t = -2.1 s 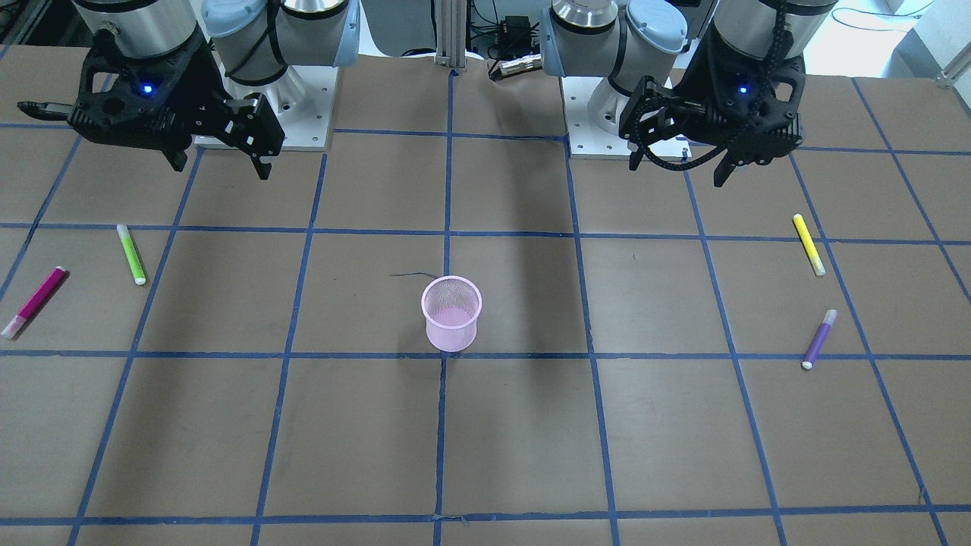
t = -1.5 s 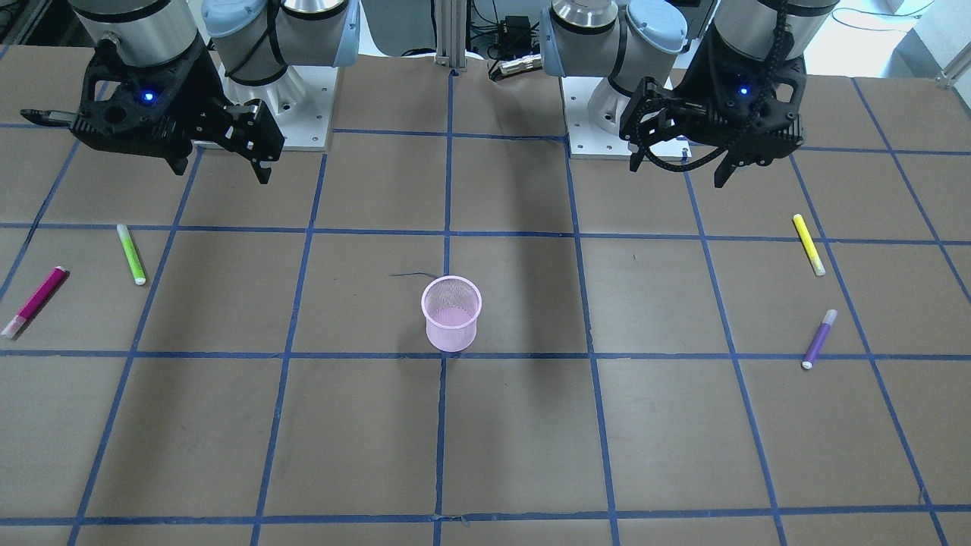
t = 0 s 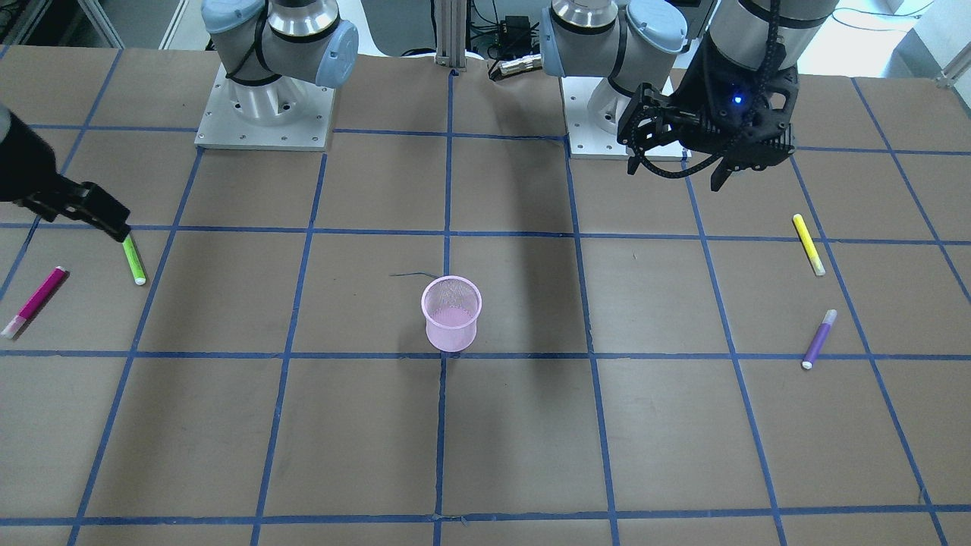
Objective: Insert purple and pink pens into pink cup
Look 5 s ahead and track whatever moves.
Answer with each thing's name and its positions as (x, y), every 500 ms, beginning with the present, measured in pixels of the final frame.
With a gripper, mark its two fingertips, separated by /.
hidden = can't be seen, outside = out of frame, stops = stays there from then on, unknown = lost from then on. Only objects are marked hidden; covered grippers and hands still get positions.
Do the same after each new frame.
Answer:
pink pen: (35, 302) (35, 302) (35, 302) (35, 302) (35, 302) (35, 302) (33, 301) (28, 300) (24, 299) (67, 295) (164, 288)
robot's left gripper: (712, 194)/(638, 180) (750, 222)/(683, 207) (812, 276)/(749, 258) (837, 321)/(778, 297) (842, 365)/(790, 334) (838, 377)/(793, 342) (831, 378)/(788, 344) (827, 376)/(790, 347) (817, 371)/(795, 353) (812, 366)/(803, 359) (815, 366)/(806, 359)
robot's right gripper: (77, 246)/(17, 228) (37, 277)/outside (42, 299)/(1, 273) (61, 299)/(24, 272) (67, 297)/(31, 273) (67, 295)/(40, 277) (69, 294)/(43, 278) (66, 290)/(53, 281) (53, 287)/(45, 282) (51, 289)/(44, 283) (174, 270)/(166, 265)

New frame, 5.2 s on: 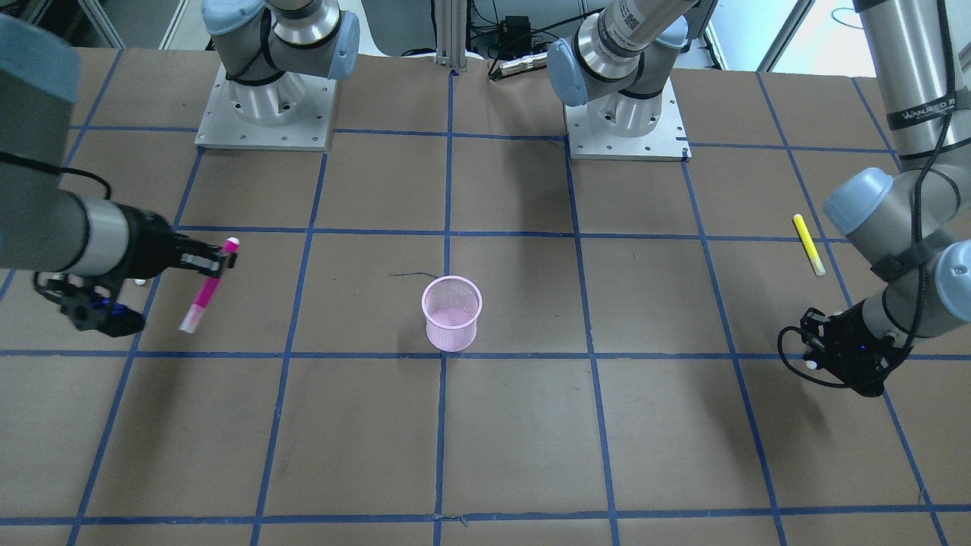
pink pen: (209, 285) (390, 256) (426, 258) (447, 264) (463, 272) (458, 294) (452, 316) stops
purple pen: (822, 338) (814, 329) (801, 327) (788, 325) (776, 325) (770, 325) (763, 325) (665, 321) (584, 317) (520, 311) (461, 306)
robot's left gripper: (813, 365)/(804, 358) (804, 355)/(794, 348) (792, 349)/(782, 342) (772, 352)/(762, 345) (764, 353)/(755, 346) (763, 353)/(753, 345) (752, 353)/(743, 345) (652, 348)/(642, 340) (537, 336)/(525, 328) (460, 336)/(449, 329) (450, 331)/(439, 325)
robot's right gripper: (257, 255)/(247, 252) (411, 225)/(400, 224) (470, 221)/(461, 218) (488, 236)/(480, 232) (483, 240)/(476, 236) (482, 248)/(461, 232) (422, 258)/(385, 227) (290, 258)/(240, 225) (206, 242)/(142, 210) (249, 243)/(178, 217) (258, 228)/(184, 205)

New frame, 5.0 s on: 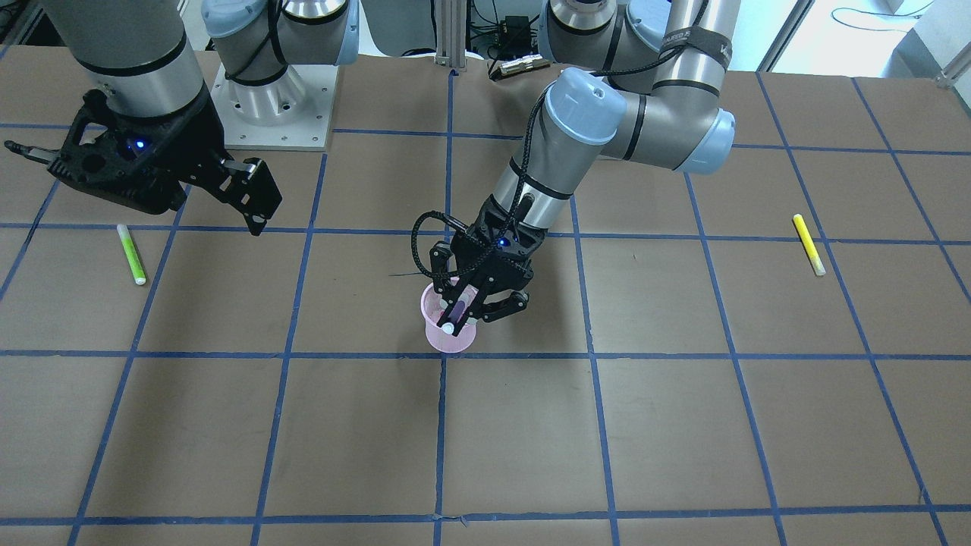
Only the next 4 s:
robot's left gripper: (450, 332)/(439, 325) (442, 328)/(432, 322) (439, 323)/(429, 317) (448, 325)/(428, 312) (478, 331)/(429, 305) (581, 301)/(519, 279) (679, 224)/(606, 211) (685, 210)/(611, 197) (691, 206)/(617, 195)
robot's right gripper: (258, 230)/(184, 207) (262, 217)/(188, 196) (265, 207)/(190, 189) (284, 199)/(206, 193) (284, 198)/(206, 194) (281, 198)/(203, 195) (272, 199)/(194, 197) stops

